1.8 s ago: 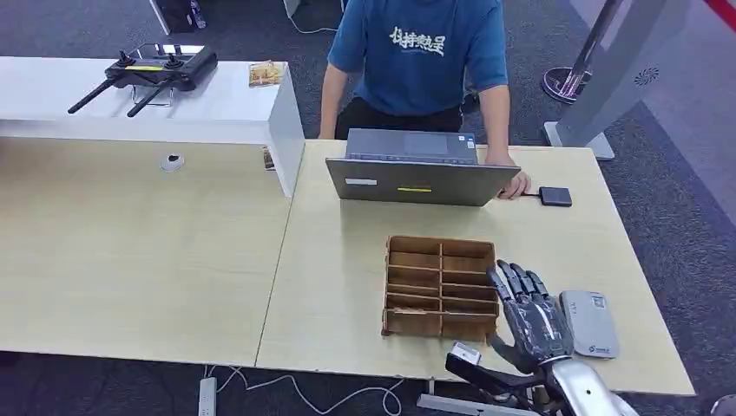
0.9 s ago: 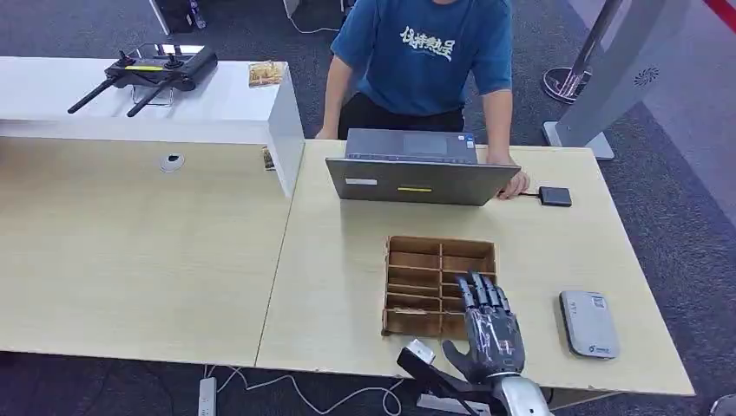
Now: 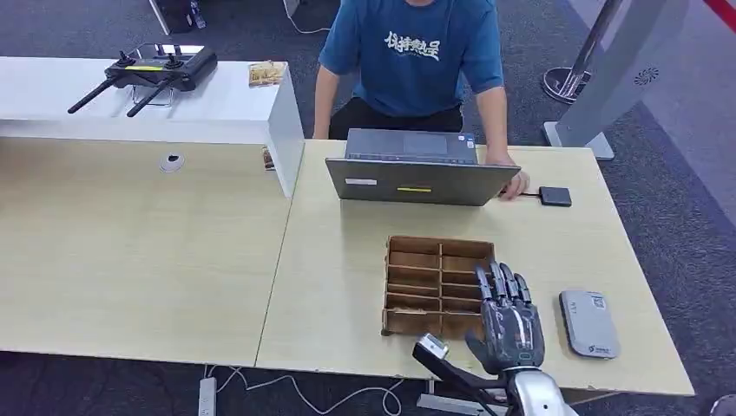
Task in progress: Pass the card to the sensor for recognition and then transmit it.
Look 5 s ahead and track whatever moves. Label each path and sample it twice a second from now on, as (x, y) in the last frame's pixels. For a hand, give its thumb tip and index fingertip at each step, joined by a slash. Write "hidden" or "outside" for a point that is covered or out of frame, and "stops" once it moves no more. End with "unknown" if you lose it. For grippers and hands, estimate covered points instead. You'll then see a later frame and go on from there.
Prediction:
human hand on the right: (493, 188)/(503, 199) (551, 183)/(581, 192) (539, 188)/(573, 199) (537, 188)/(572, 197) (537, 188)/(572, 195) (537, 188)/(572, 192) (536, 188)/(571, 192) (535, 188)/(572, 193) (535, 188)/(573, 195) (535, 188)/(574, 196) (551, 193)/(573, 205)

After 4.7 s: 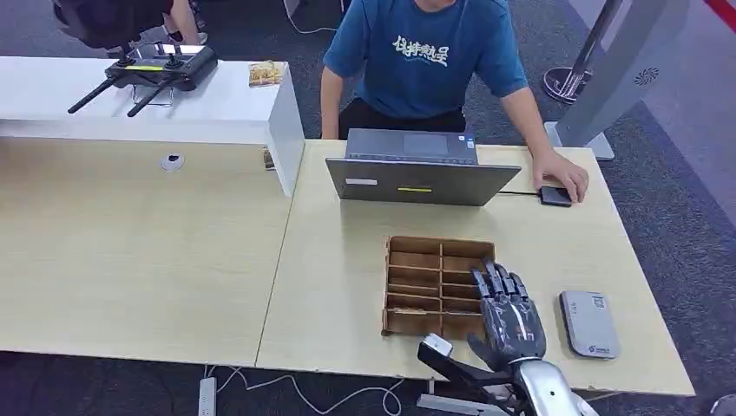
wooden compartment organizer: (440, 287) (440, 287) (440, 287) (445, 302) stops
five-fingered robot hand: (469, 334)/(475, 270) (469, 334)/(475, 270) (474, 322)/(476, 287) (477, 316)/(476, 298) (478, 314)/(476, 295) (476, 306)/(474, 286) (463, 314)/(475, 252) (461, 318)/(474, 252) (461, 318)/(474, 252) (469, 330)/(478, 265) (478, 338)/(482, 267)
human hand on the right: (538, 188)/(574, 201) (560, 197)/(573, 208) (563, 195)/(574, 209) (555, 195)/(574, 208) (568, 192)/(576, 208) (557, 195)/(575, 208) (567, 193)/(575, 206) (566, 194)/(574, 206) (567, 192)/(574, 205) stops

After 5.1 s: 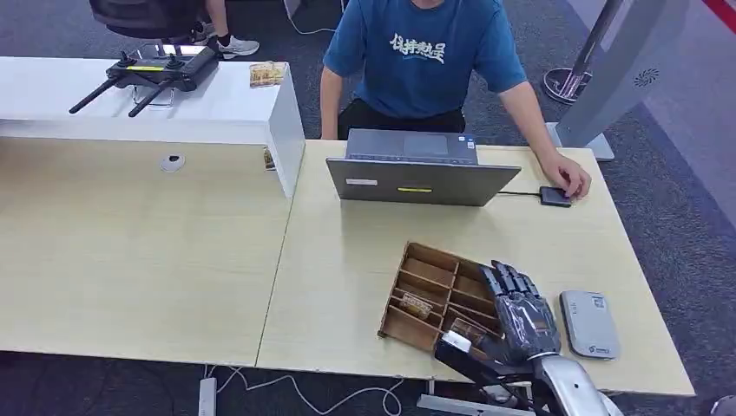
yellow-brown printed card: (415, 306) (423, 318) stops
five-fingered robot hand: (480, 340)/(483, 268) (483, 345)/(494, 273) (453, 299)/(478, 229) (439, 285)/(475, 215) (489, 270)/(542, 192) (508, 302)/(554, 228) (492, 367)/(519, 292) (520, 396)/(530, 318) (489, 385)/(497, 307) (451, 371)/(464, 296) (447, 367)/(460, 296)
human hand on the right: (565, 187)/(567, 197) (563, 188)/(566, 197) (562, 188)/(566, 197) (562, 188)/(566, 197) (562, 187)/(569, 197) (562, 191)/(567, 197) (563, 191)/(567, 197) (561, 188)/(564, 194) (555, 188)/(568, 200) (542, 188)/(565, 199) (539, 187)/(561, 195)

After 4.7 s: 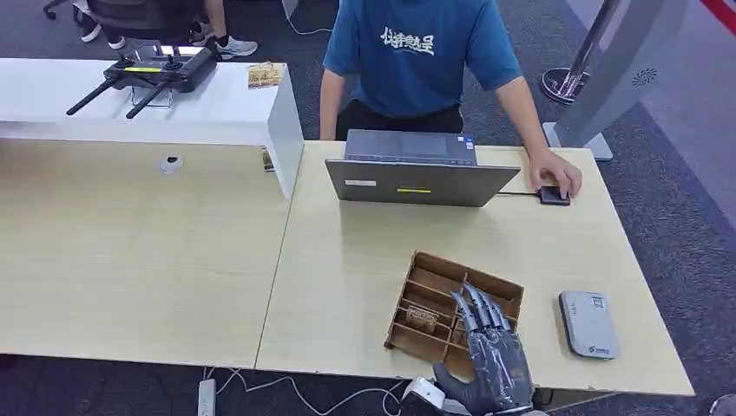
five-fingered robot hand: (437, 365)/(452, 293) (453, 368)/(465, 298) (458, 369)/(467, 301) (449, 368)/(453, 299) (442, 368)/(444, 299) (443, 370)/(445, 300) (451, 372)/(455, 302) (456, 377)/(457, 306) (454, 376)/(456, 307) (451, 362)/(454, 310) (448, 361)/(452, 308)
human hand on the right: (537, 188)/(563, 198) (541, 186)/(559, 194) (543, 184)/(558, 192) (545, 184)/(561, 192) (546, 184)/(561, 192) (544, 185)/(559, 193) (543, 185)/(561, 194) (543, 185)/(558, 194) (547, 185)/(565, 193) (534, 186)/(548, 194) (517, 179)/(530, 196)

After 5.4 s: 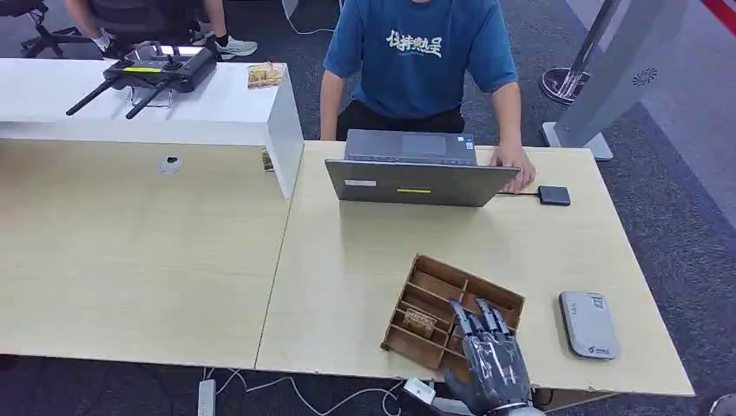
five-fingered robot hand: (447, 371)/(452, 301) (442, 370)/(450, 300) (438, 366)/(446, 296) (446, 368)/(455, 299) (467, 376)/(478, 307) (447, 382)/(449, 310) (450, 377)/(452, 308) (461, 384)/(465, 316) (463, 378)/(464, 315) (463, 364)/(464, 325) (461, 351)/(462, 334)
human hand on the right: (495, 168)/(506, 190) (483, 164)/(499, 184) (483, 164)/(499, 184) (495, 169)/(517, 186) (527, 179)/(563, 191) (529, 180)/(563, 194) (526, 179)/(555, 194) (522, 176)/(543, 194) (511, 169)/(531, 192) (501, 168)/(524, 190) (494, 171)/(517, 189)

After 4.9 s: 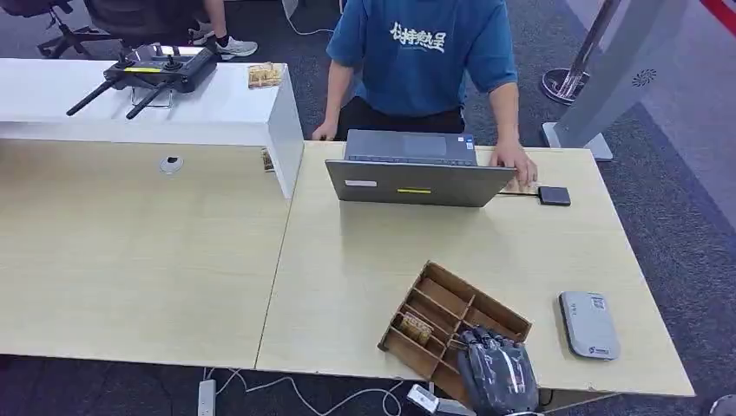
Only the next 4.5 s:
yellow-brown printed card: (465, 347) (454, 339) (446, 290) (442, 263) (442, 254) (432, 232) (407, 188) (392, 166) (380, 150) (368, 133)
yellow-brown printed card: (415, 329) (407, 314) stops
five-fingered robot hand: (462, 353)/(465, 336) (454, 343)/(452, 328) (456, 294)/(455, 281) (454, 269)/(457, 254) (452, 259)/(456, 245) (443, 236)/(446, 222) (421, 191)/(423, 177) (402, 168)/(404, 154) (385, 152)/(387, 136) (368, 136)/(369, 118)
human hand on the left: (330, 139)/(319, 142) (339, 147)/(330, 153) (341, 148)/(333, 155) (337, 145)/(330, 154) (363, 112)/(358, 124) (387, 97)/(382, 108) (396, 117)/(386, 126) (384, 122)/(378, 133) (367, 123)/(367, 137) (350, 124)/(357, 141)
human hand on the right: (493, 168)/(520, 187) (494, 184)/(506, 196) (493, 187)/(500, 199) (493, 187)/(500, 199) (491, 190)/(499, 201) stops

